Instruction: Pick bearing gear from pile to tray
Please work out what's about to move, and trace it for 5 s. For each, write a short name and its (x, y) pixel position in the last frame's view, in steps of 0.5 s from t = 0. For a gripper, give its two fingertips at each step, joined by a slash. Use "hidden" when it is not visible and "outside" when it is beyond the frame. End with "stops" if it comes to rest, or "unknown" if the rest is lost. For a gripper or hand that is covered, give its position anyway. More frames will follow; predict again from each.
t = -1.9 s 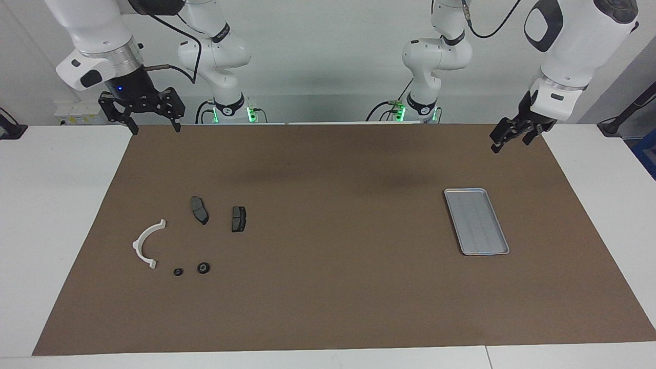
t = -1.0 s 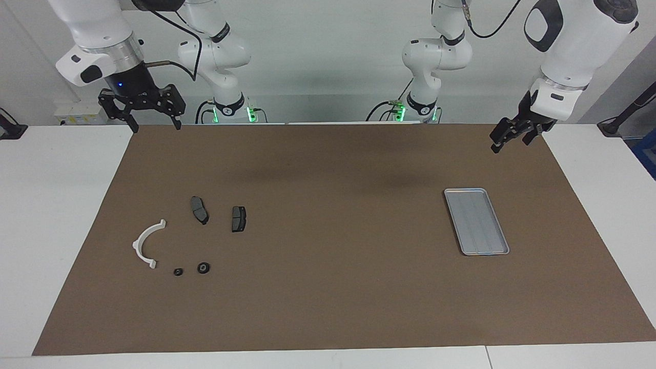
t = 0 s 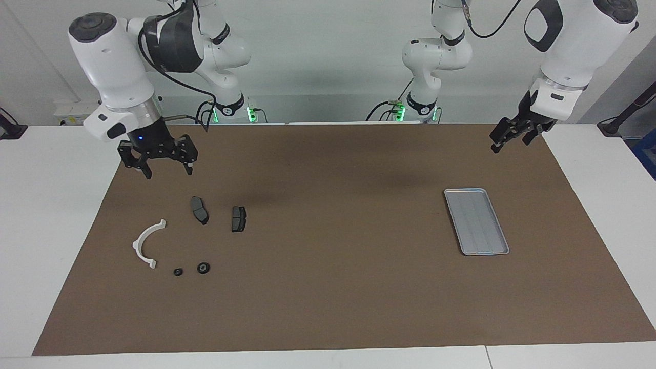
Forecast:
robot's right gripper: (153, 179)/(190, 175) (165, 203)/(200, 200) (168, 215)/(202, 212) (168, 224)/(203, 220) (167, 231)/(201, 228) (168, 242)/(202, 239) (168, 249)/(201, 246) (152, 262)/(186, 259) (169, 261)/(202, 257) (178, 265)/(210, 262) (183, 268)/(215, 266)

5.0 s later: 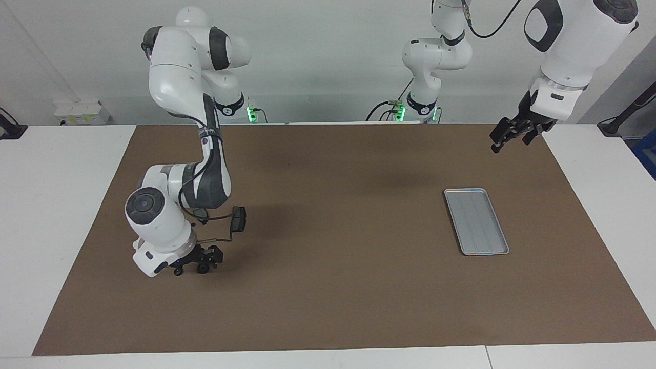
larger black bearing gear: (203, 268) (203, 268) (203, 268) (203, 268) (203, 268) (203, 268) (210, 262) (254, 232) (324, 194) (356, 192) (360, 208)
robot's right gripper: (182, 268)/(214, 266) (189, 267)/(219, 265) (188, 267)/(215, 266) (190, 270)/(212, 269) (194, 270)/(209, 270) (196, 270)/(208, 270) (199, 270)/(210, 270) (240, 231)/(252, 233) (317, 192)/(328, 195) (350, 192)/(360, 195) (355, 211)/(365, 215)

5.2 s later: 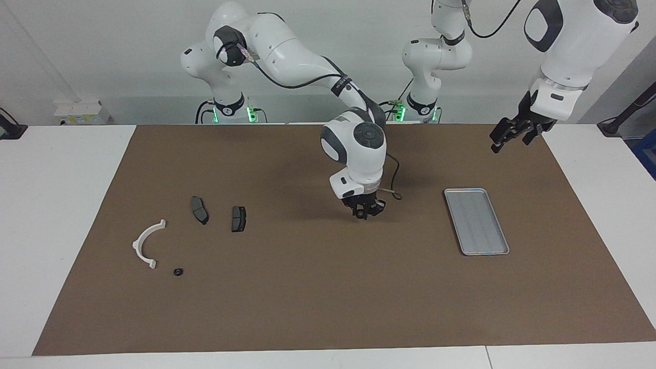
robot's right gripper: (355, 214)/(365, 218) (356, 214)/(366, 218) (344, 206)/(366, 215) (302, 215)/(332, 223) (214, 241)/(248, 241) (179, 257)/(211, 256) (161, 262)/(193, 262) (167, 265)/(196, 266) (166, 270)/(194, 271) (162, 272)/(187, 274) (167, 273)/(187, 275)

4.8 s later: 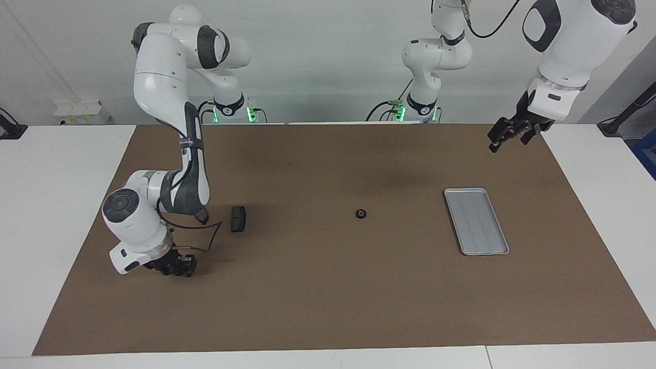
larger black bearing gear: (361, 213) (361, 213) (361, 213) (361, 213) (361, 213) (361, 213) (361, 213) (363, 213) (380, 209) (452, 198) (464, 200)
smaller black bearing gear: (178, 272) (178, 272) (178, 270) (178, 255) (193, 229) (220, 213) (232, 208) (236, 206) (246, 204) (282, 195) (333, 197)
robot's left gripper: (495, 149)/(524, 142) (490, 149)/(519, 141) (429, 176)/(457, 169) (368, 218)/(393, 209) (356, 224)/(380, 215) (354, 222)/(377, 213) (352, 221)/(371, 212) (359, 219)/(367, 215) (382, 215)/(391, 211) (457, 203)/(467, 203) (465, 205)/(475, 205)
robot's right gripper: (166, 273)/(189, 274) (172, 274)/(182, 275) (173, 274)/(181, 275) (171, 258)/(179, 258) (186, 226)/(194, 227) (219, 209)/(227, 211) (224, 207)/(232, 210) (229, 205)/(237, 208) (229, 204)/(237, 207) (283, 190)/(290, 194) (335, 187)/(341, 192)

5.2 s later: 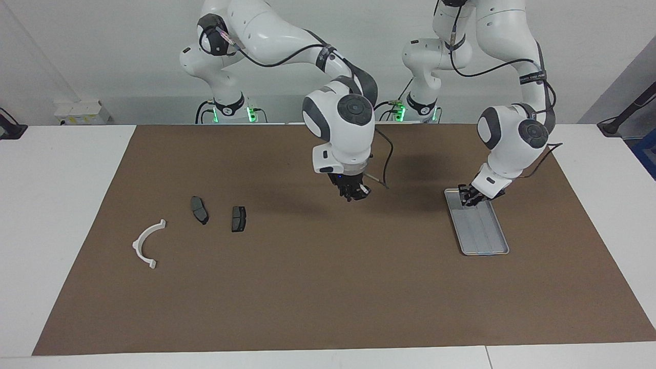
smaller black bearing gear: (352, 198) (363, 213) (361, 220) stops
robot's left gripper: (465, 204)/(475, 204) (468, 204)/(477, 204) (465, 204)/(475, 204) (461, 204)/(483, 203) (474, 205)/(501, 204) (480, 207)/(507, 205) (448, 211)/(475, 206) (384, 210)/(412, 204) (354, 224)/(379, 215) (349, 225)/(371, 216) (352, 226)/(367, 220)
robot's right gripper: (343, 196)/(350, 200) (357, 211)/(362, 215) (358, 221)/(363, 225) (357, 221)/(363, 226) (341, 208)/(364, 224) (295, 201)/(325, 214) (215, 203)/(254, 204) (163, 208)/(204, 205) (141, 200)/(184, 195) (138, 163)/(179, 159) (129, 131)/(169, 128)

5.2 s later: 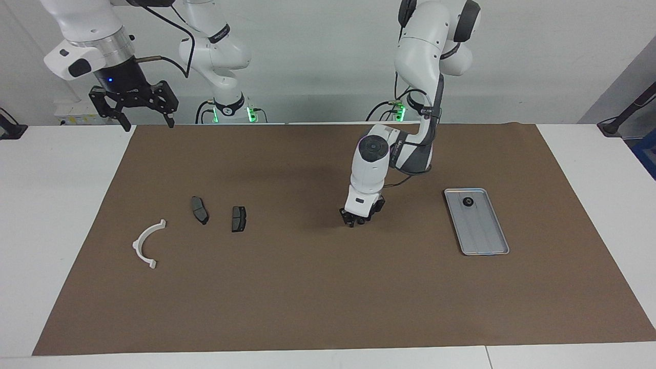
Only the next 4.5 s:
smaller black bearing gear: (361, 220) (360, 221) (361, 222) (394, 221) (461, 219) (481, 224) stops
robot's left gripper: (352, 226)/(367, 220) (353, 226)/(367, 221) (358, 226)/(365, 223) (387, 225)/(394, 223) (470, 219)/(478, 218) (482, 229)/(489, 228) (475, 229)/(482, 228) (477, 227)/(499, 225) (496, 177)/(527, 174) (511, 141)/(543, 138)

